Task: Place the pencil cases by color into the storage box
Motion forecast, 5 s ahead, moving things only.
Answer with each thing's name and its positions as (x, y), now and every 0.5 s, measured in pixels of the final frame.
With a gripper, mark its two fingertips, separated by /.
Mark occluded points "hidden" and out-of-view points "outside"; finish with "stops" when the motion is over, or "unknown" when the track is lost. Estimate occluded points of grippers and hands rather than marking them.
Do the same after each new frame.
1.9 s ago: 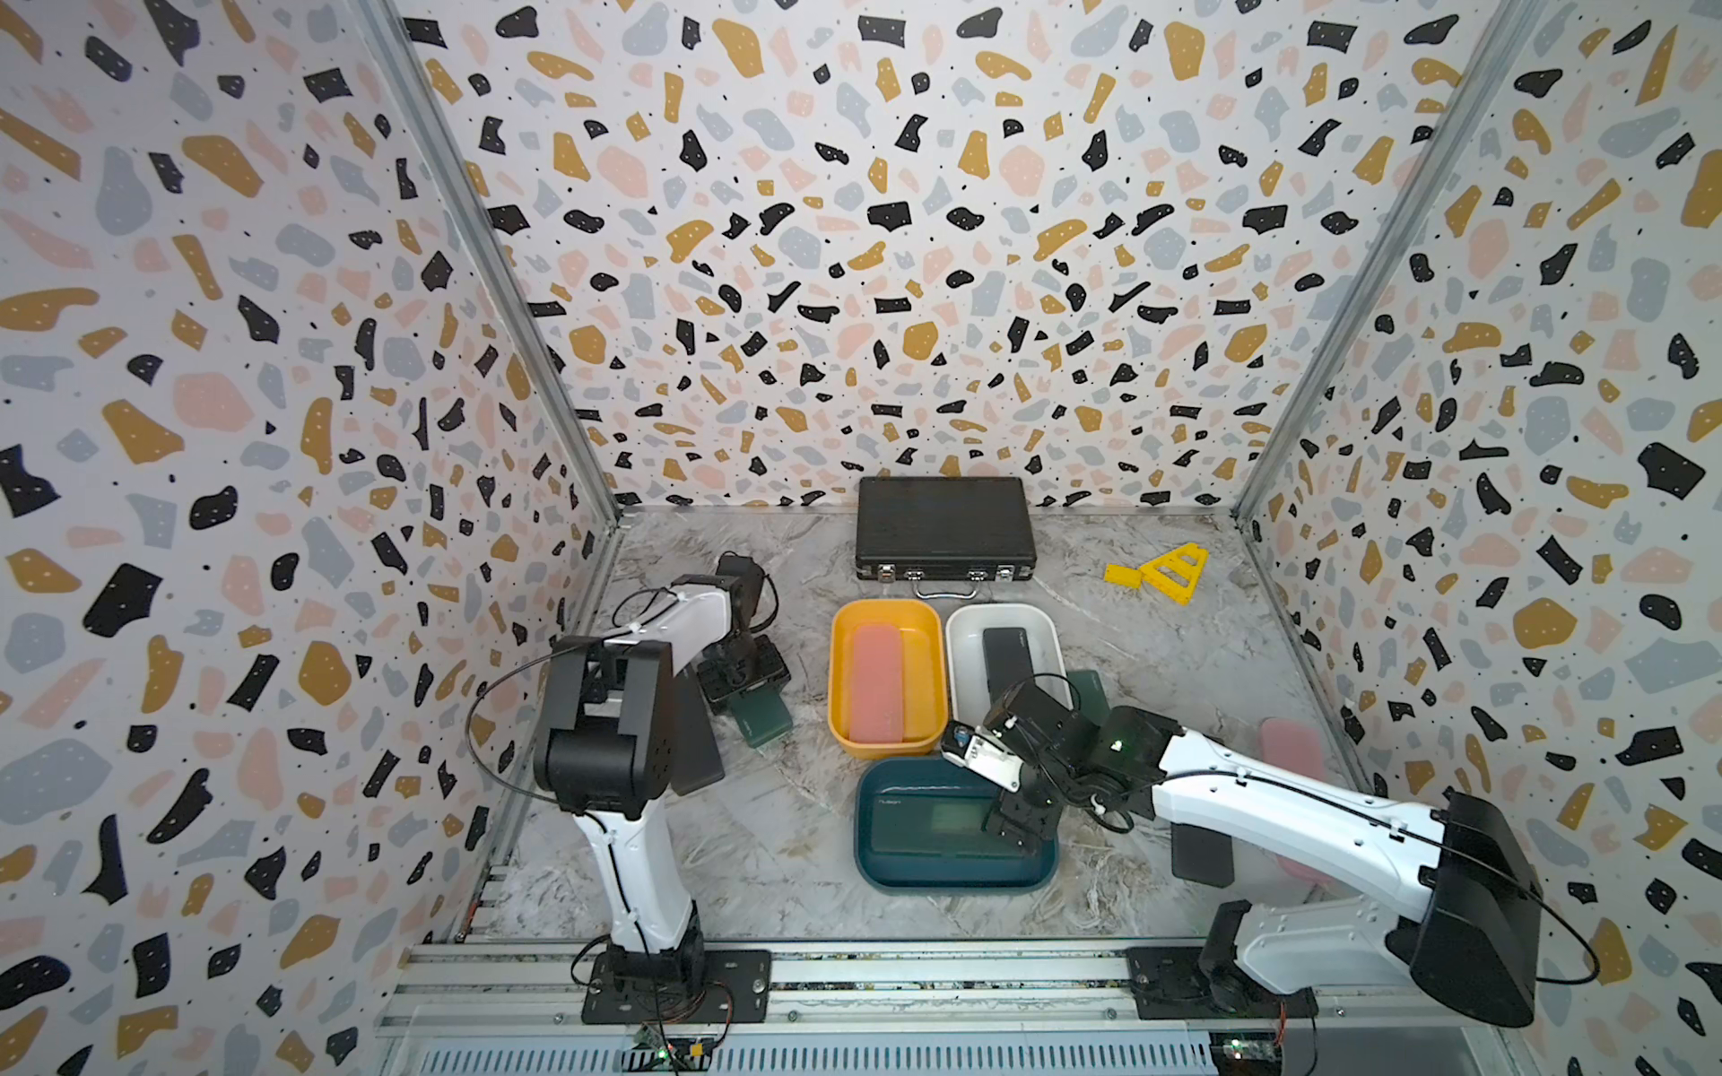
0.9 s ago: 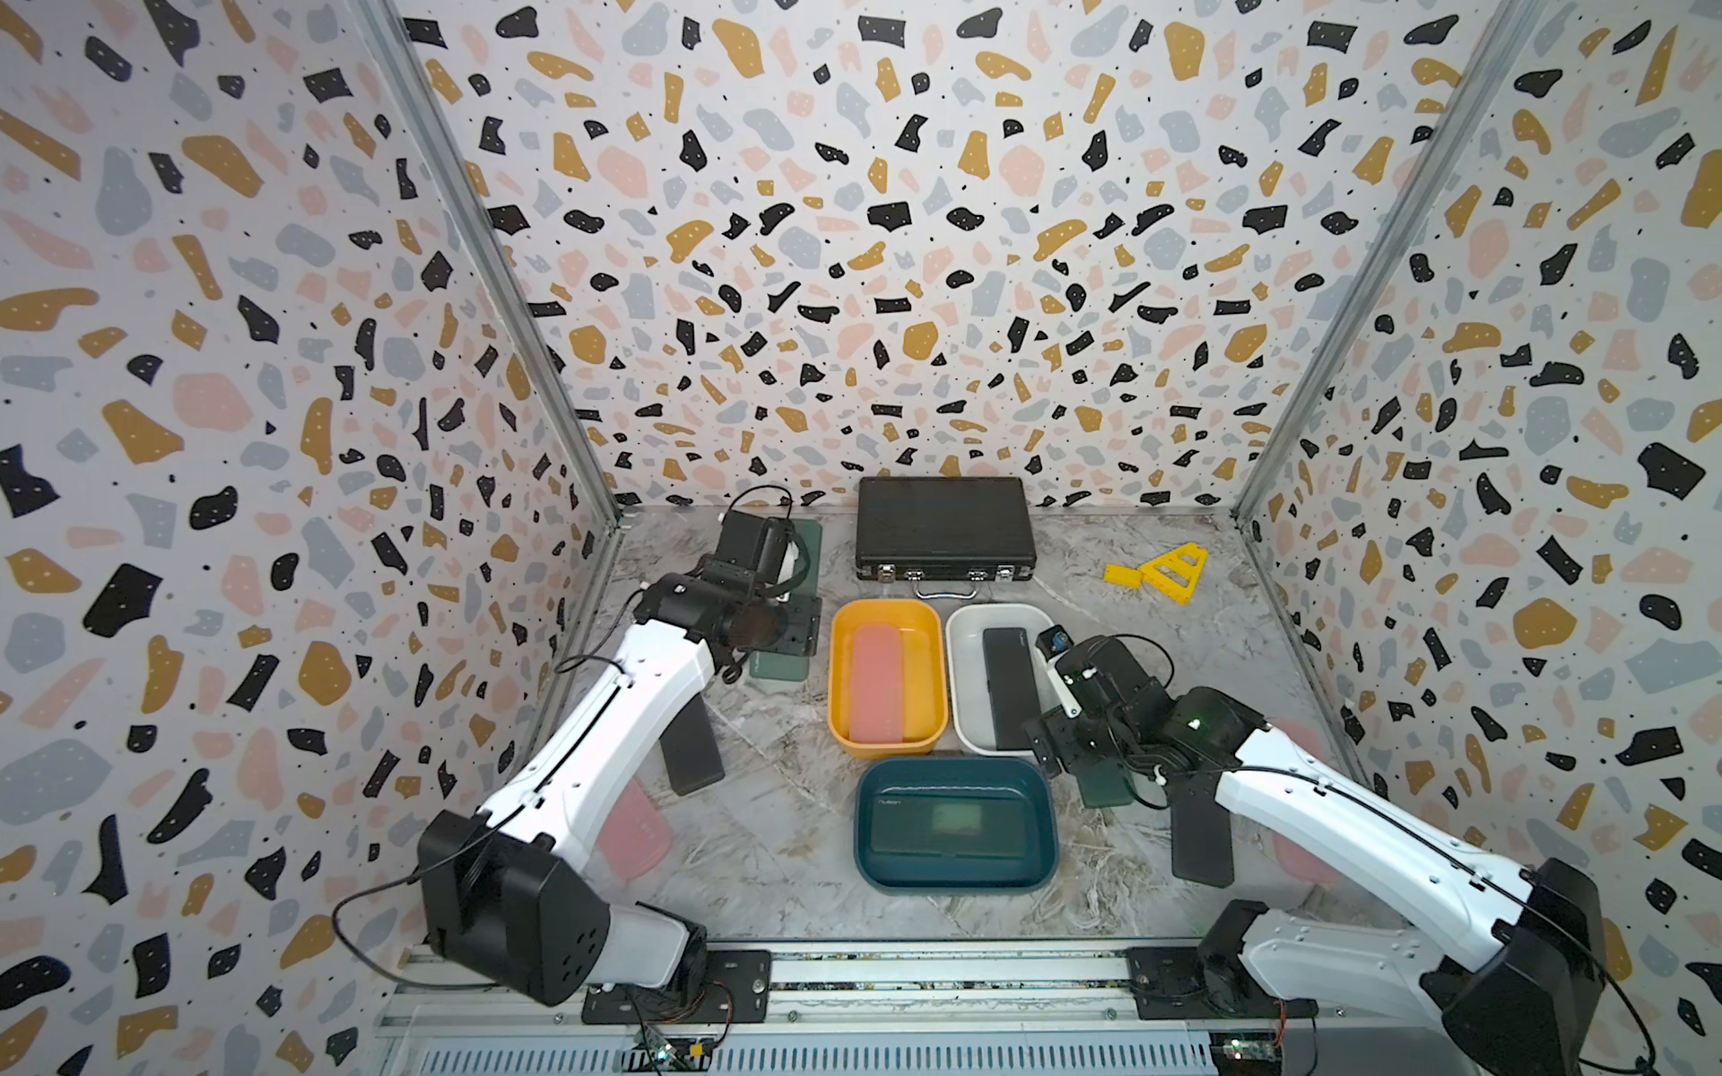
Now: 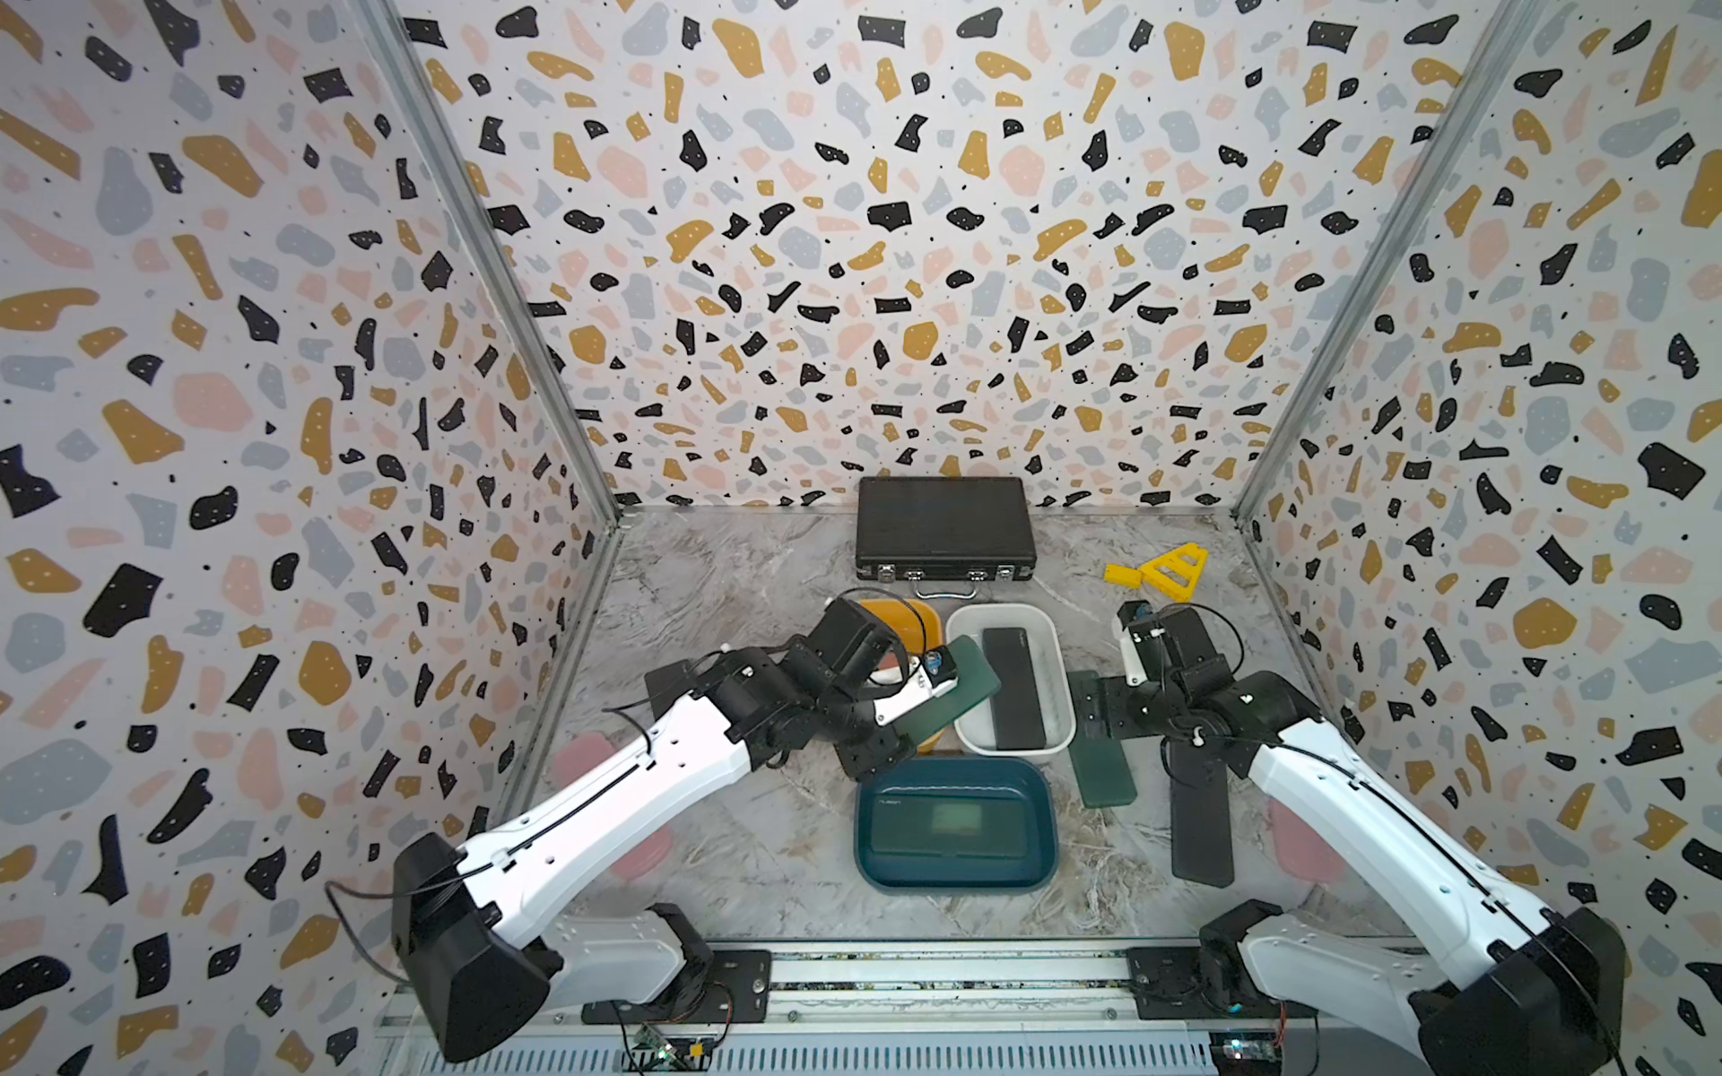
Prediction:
green pencil case: (917, 705) (936, 764) (952, 810) (954, 826) (955, 838) stops
left gripper: (864, 724)/(885, 761) (892, 767)/(900, 812) (920, 799)/(920, 847) (927, 811)/(925, 861) (933, 819)/(930, 870) (937, 820)/(935, 872) (942, 820)/(942, 874) (939, 820)/(936, 880) (941, 815)/(938, 871) (934, 791)/(936, 840) (891, 766)/(924, 800)
right gripper: (1109, 729)/(1184, 724) (1115, 731)/(1192, 727) (1119, 734)/(1197, 732) (1119, 736)/(1197, 733) (1120, 738)/(1198, 735) (1122, 740)/(1200, 737) (1122, 740)/(1200, 737) (1122, 740)/(1200, 737) (1114, 746)/(1190, 740) (1101, 757)/(1176, 746) (1085, 765)/(1158, 754)

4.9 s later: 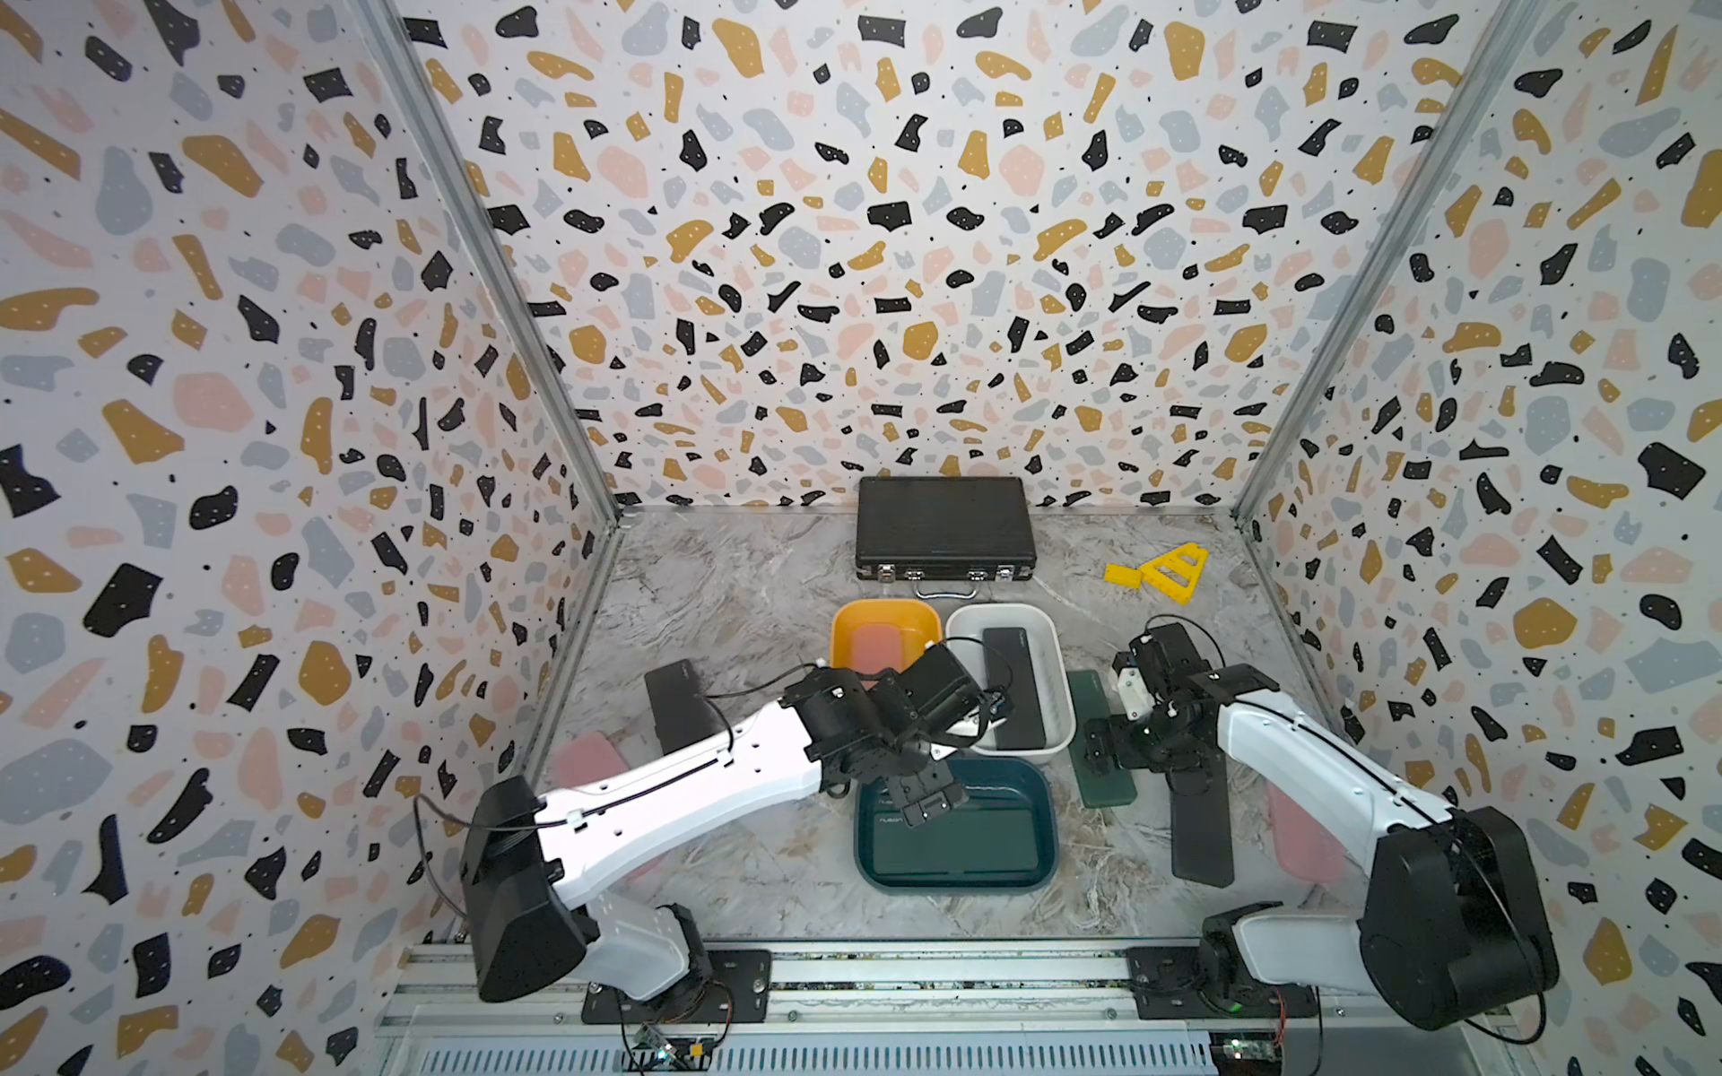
green pencil case: (1098, 737) (1098, 737) (1099, 737) (1103, 733) (1113, 711) (1081, 687) (1028, 710) (991, 754) (976, 788) (966, 801) (959, 802)
left gripper: (899, 775)/(931, 810) (839, 707)/(880, 737) (836, 706)/(877, 734) (833, 705)/(874, 732) (829, 703)/(873, 731) (808, 688)/(862, 705) (779, 677)/(840, 678) (756, 672)/(818, 660) (746, 672)/(810, 655) stops
right gripper: (1087, 764)/(1160, 753) (1076, 769)/(1149, 761) (1079, 769)/(1146, 760) (1084, 766)/(1146, 756) (1097, 753)/(1159, 742) (1085, 744)/(1139, 723) (1057, 763)/(1097, 731) (1033, 794)/(1059, 755) (1021, 818)/(1036, 774) (1011, 830)/(1022, 782) (1002, 831)/(1013, 783)

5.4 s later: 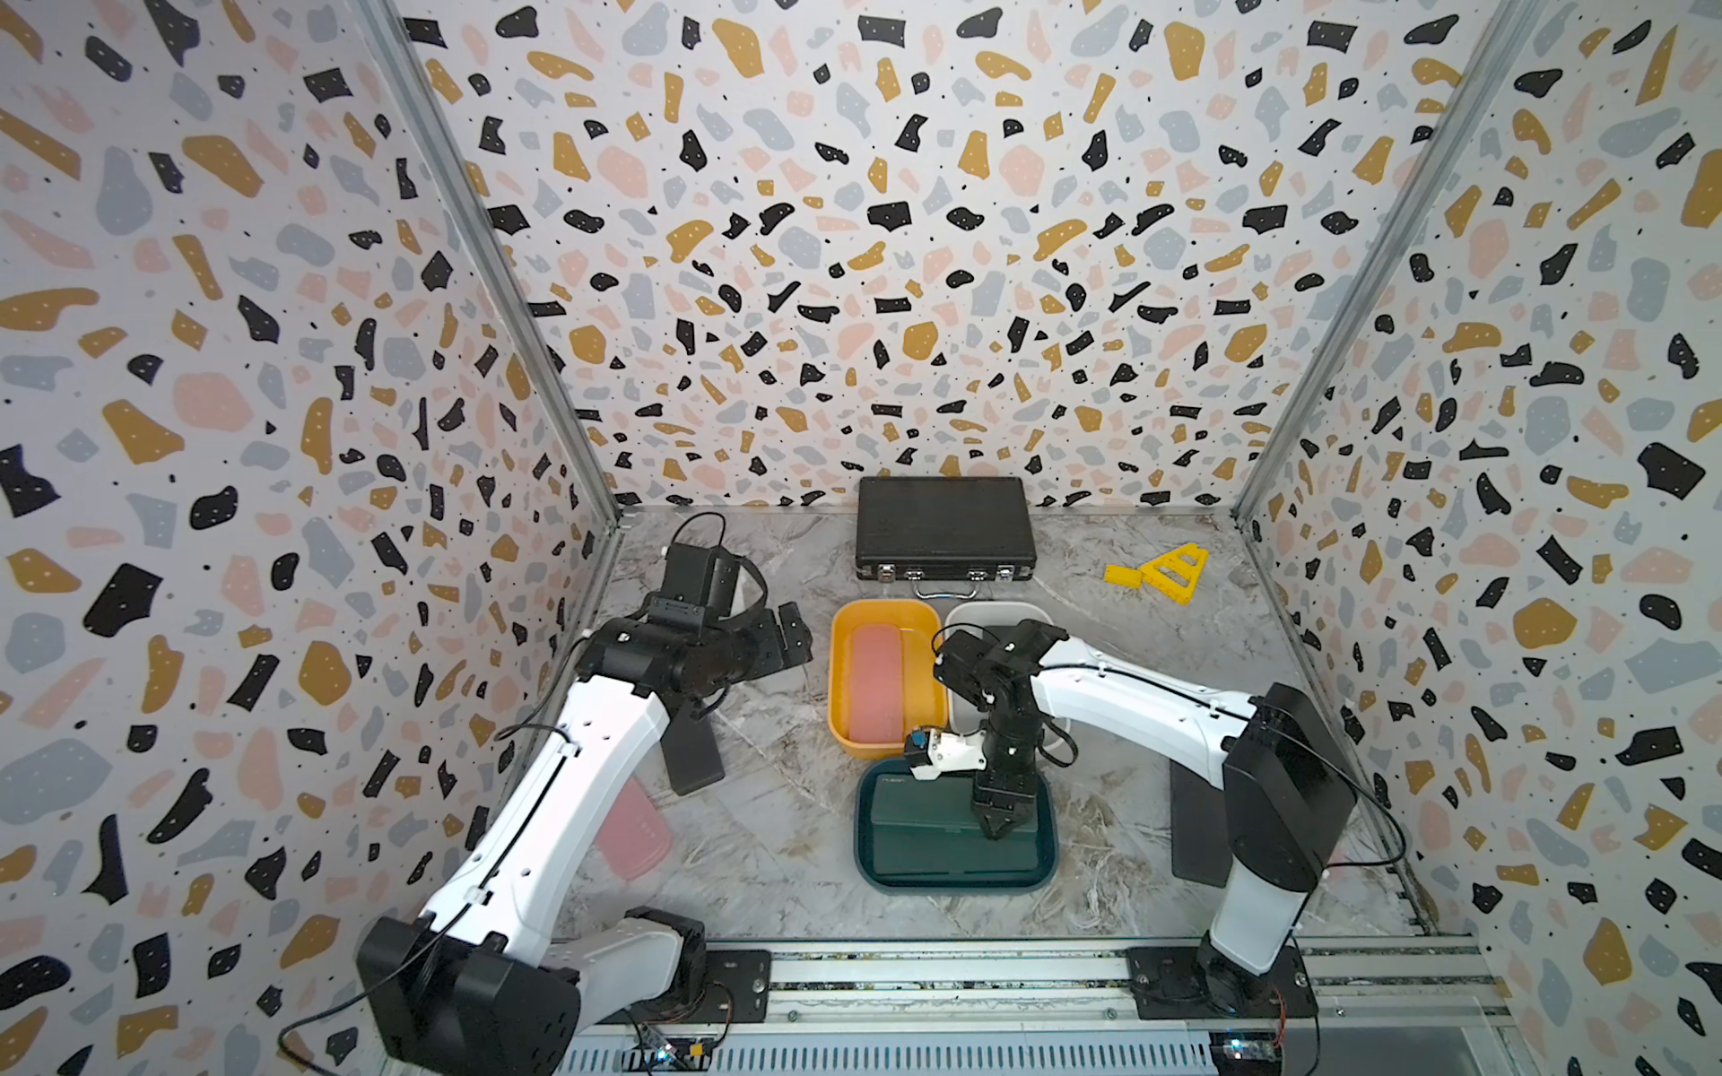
left gripper: (740, 672)/(805, 654) (740, 674)/(805, 655) (738, 675)/(803, 656) (733, 677)/(798, 657) (717, 682)/(782, 659) (662, 698)/(734, 661) (633, 719)/(716, 674) (638, 726)/(721, 689) (644, 729)/(726, 695) (651, 729)/(718, 702) (658, 709)/(727, 683)
right gripper: (995, 831)/(1006, 783) (995, 831)/(1006, 783) (994, 833)/(1006, 780) (996, 831)/(1009, 776) (1001, 823)/(1015, 770) (999, 808)/(1021, 757) (996, 804)/(1023, 753) (998, 799)/(1028, 751) (1000, 798)/(1029, 750) (1009, 791)/(1041, 742) (1018, 776)/(1059, 730)

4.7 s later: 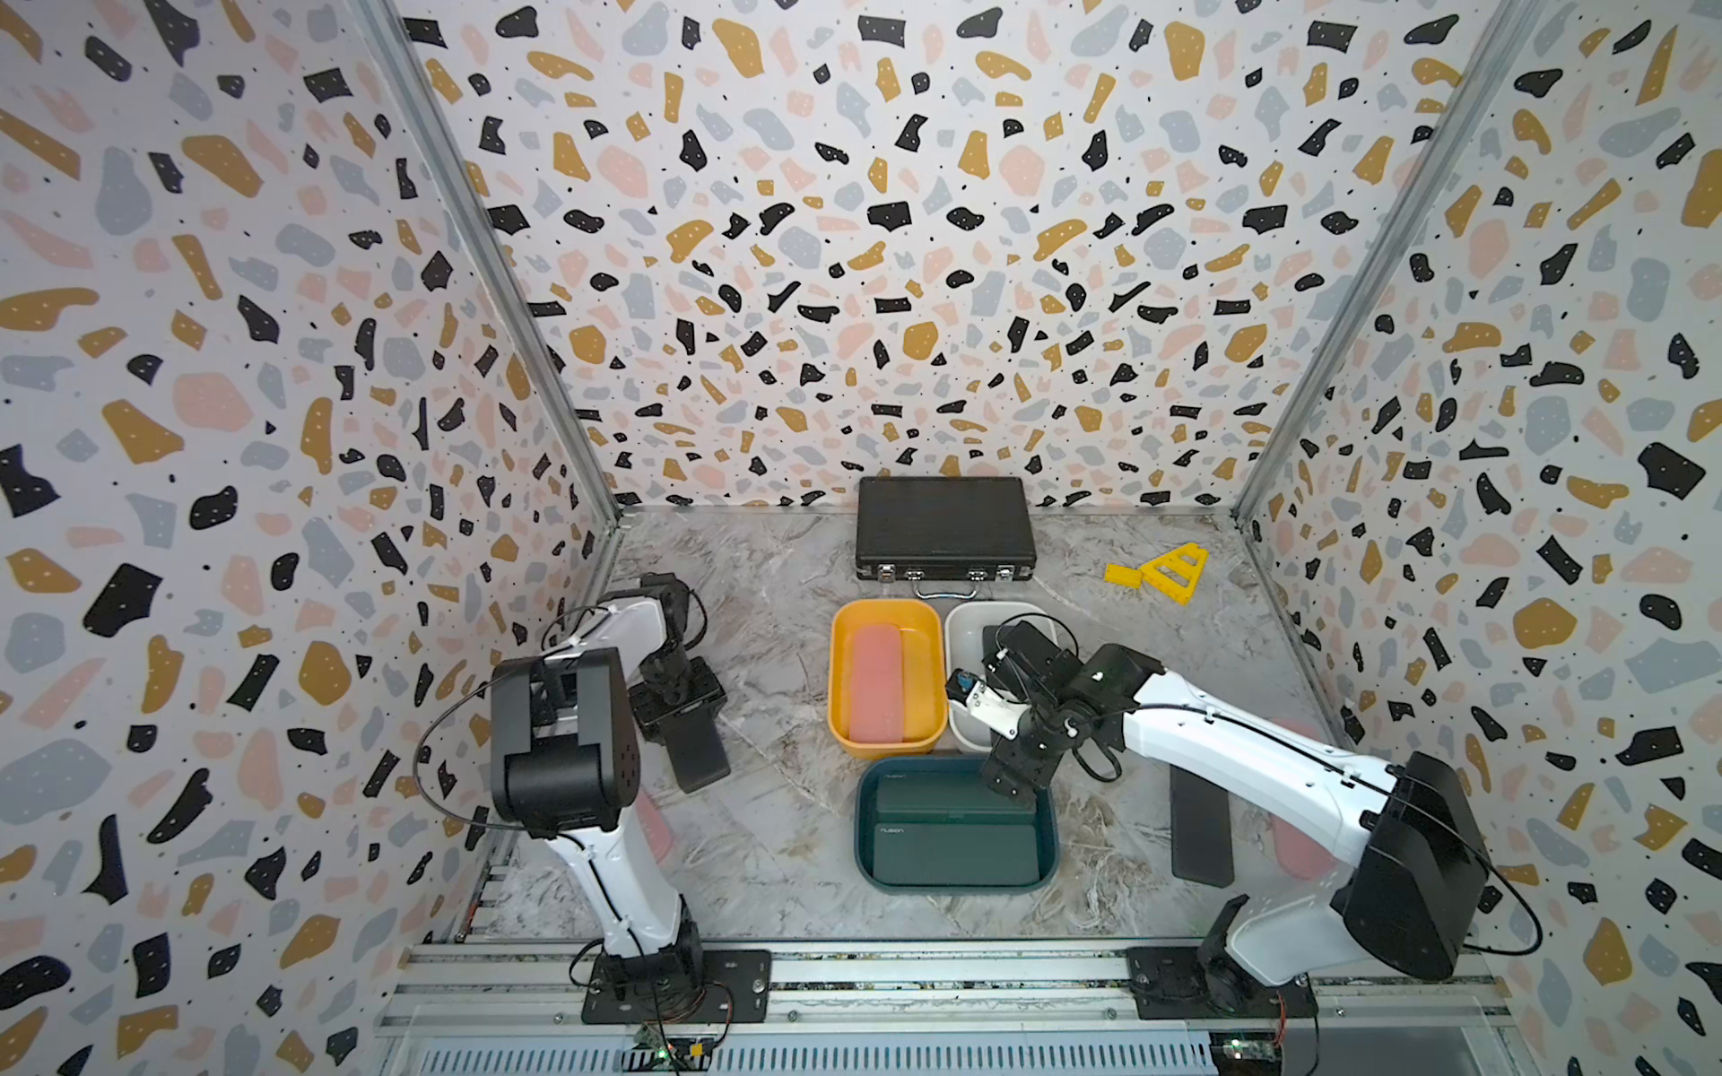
black pencil case: (686, 724) (702, 690) (765, 655) (856, 646) (904, 651) (942, 658) (979, 664) stops
left gripper: (651, 729)/(718, 702) (662, 695)/(732, 671) (723, 661)/(797, 645) (813, 647)/(888, 640) (862, 651)/(935, 643) (901, 658)/(971, 647) (939, 664)/(1006, 651) stops
right gripper: (1012, 785)/(1047, 737) (1023, 770)/(1067, 726) (1049, 747)/(1105, 709) (1074, 734)/(1142, 700) (1087, 732)/(1157, 702) (1096, 733)/(1166, 705) stops

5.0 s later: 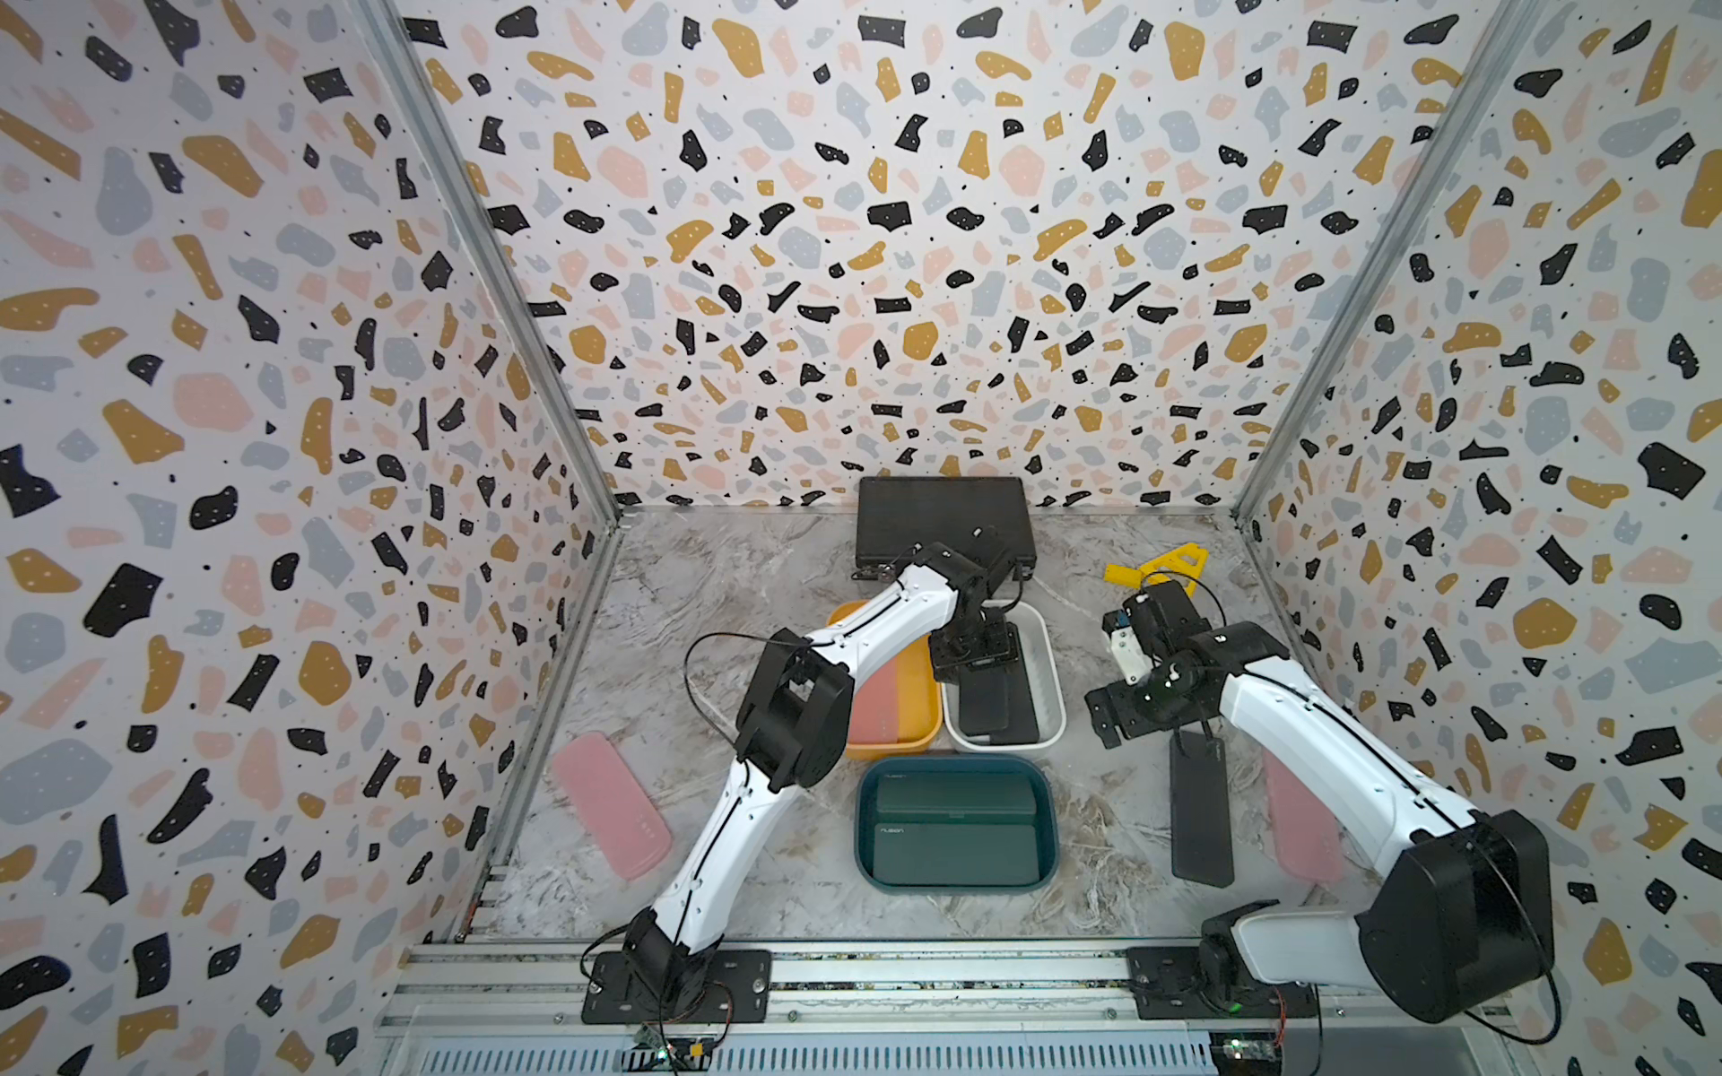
black pencil case: (1200, 807) (1200, 807) (1200, 807) (1200, 807) (1200, 807) (1200, 807) (1192, 805) (1184, 792) (1176, 762) (1143, 725) (1087, 686)
left gripper: (942, 670)/(1017, 656) (934, 672)/(1022, 656) (929, 662)/(1015, 646) (911, 639)/(1002, 626) (888, 638)/(979, 629) (880, 648)/(971, 646) (876, 657)/(968, 654) (868, 667)/(958, 665) (851, 681)/(937, 680) (837, 694)/(919, 696) (815, 698)/(896, 696)
right gripper: (1106, 737)/(1176, 710) (1106, 737)/(1178, 710) (1113, 735)/(1184, 710) (1142, 729)/(1219, 718) (1154, 740)/(1251, 745) (1162, 753)/(1259, 772) (1161, 765)/(1241, 780) (1158, 759)/(1227, 773) (1153, 728)/(1221, 742) (1116, 690)/(1187, 698) (1057, 653)/(1126, 657)

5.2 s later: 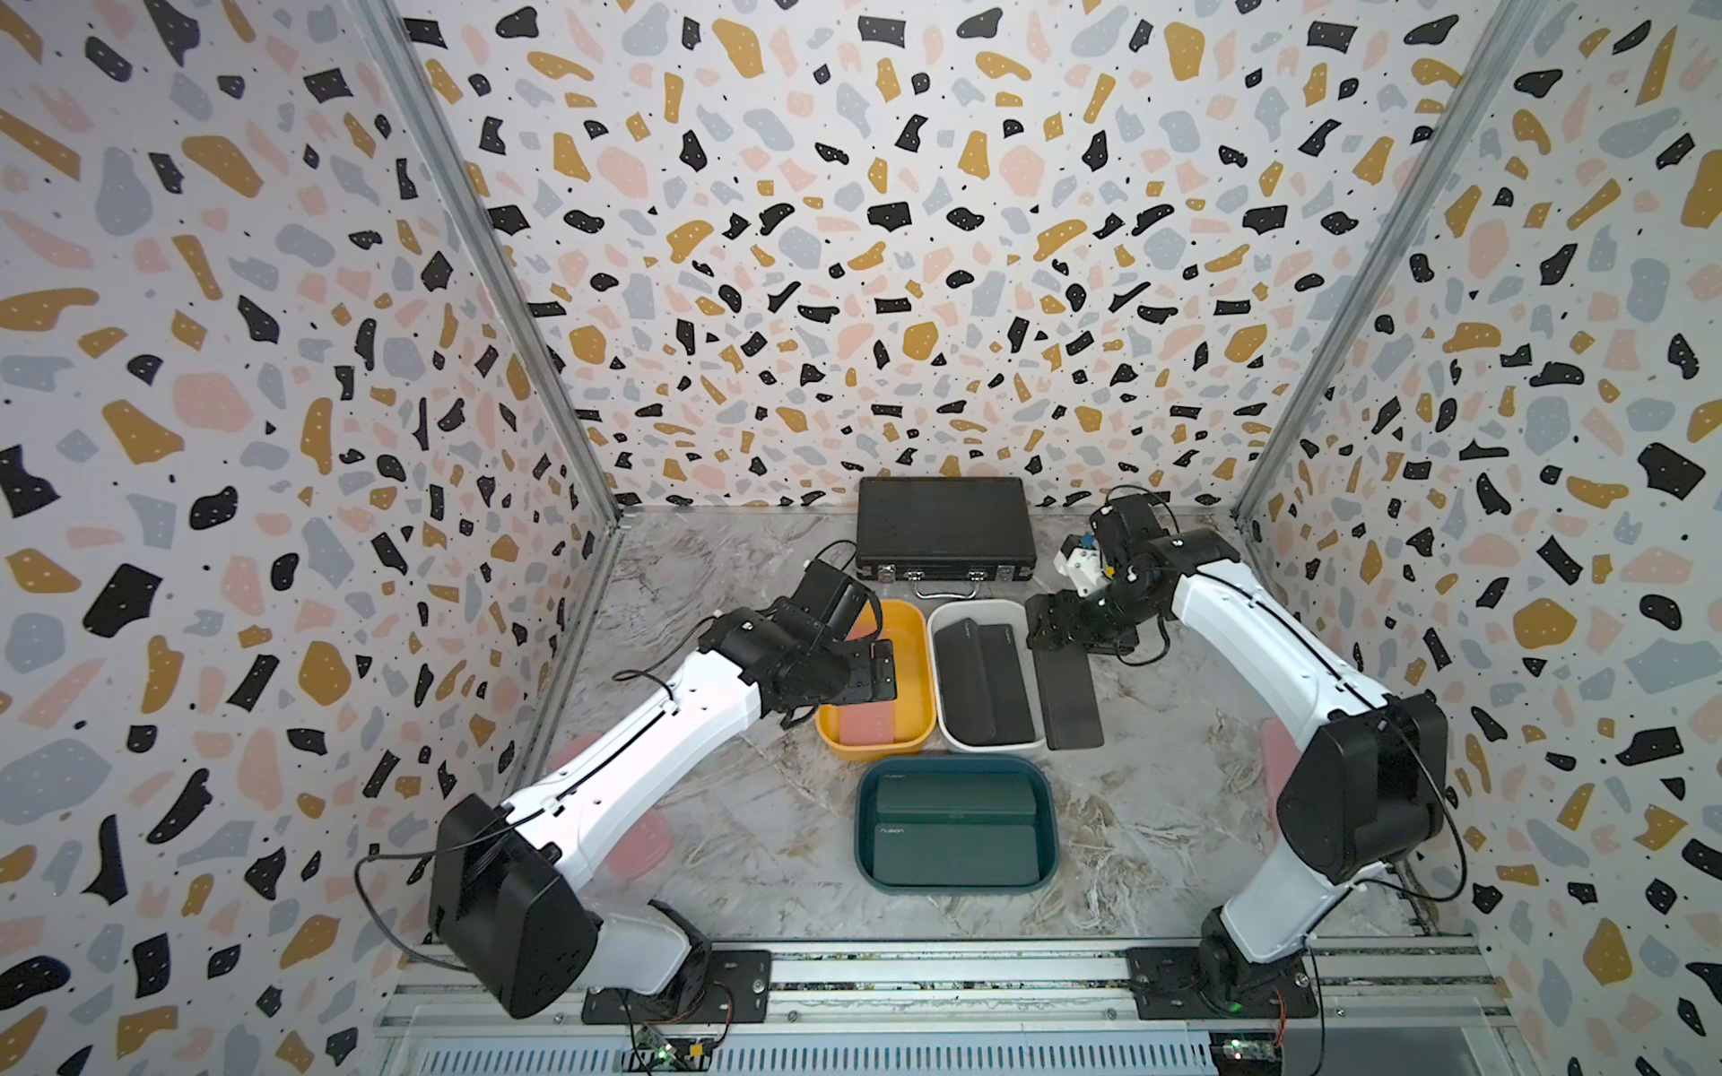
black pencil case: (1063, 672) (1030, 662) (1023, 667) (1015, 671) stops
left gripper: (805, 697)/(885, 691) (799, 697)/(880, 689) (796, 697)/(877, 688) (793, 697)/(874, 687) (791, 697)/(872, 686) (791, 699)/(872, 688) (791, 699)/(872, 689) (790, 699)/(871, 689) (766, 704)/(845, 689) (709, 716)/(784, 689) (652, 727)/(724, 689)
right gripper: (1033, 640)/(1101, 643) (1004, 621)/(1071, 627) (994, 627)/(1060, 632) (984, 633)/(1050, 636) (977, 638)/(1042, 641) (977, 638)/(1043, 642) (977, 638)/(1045, 643) (978, 638)/(1049, 643) (985, 638)/(1058, 644) (998, 640)/(1072, 646) (1012, 642)/(1087, 648)

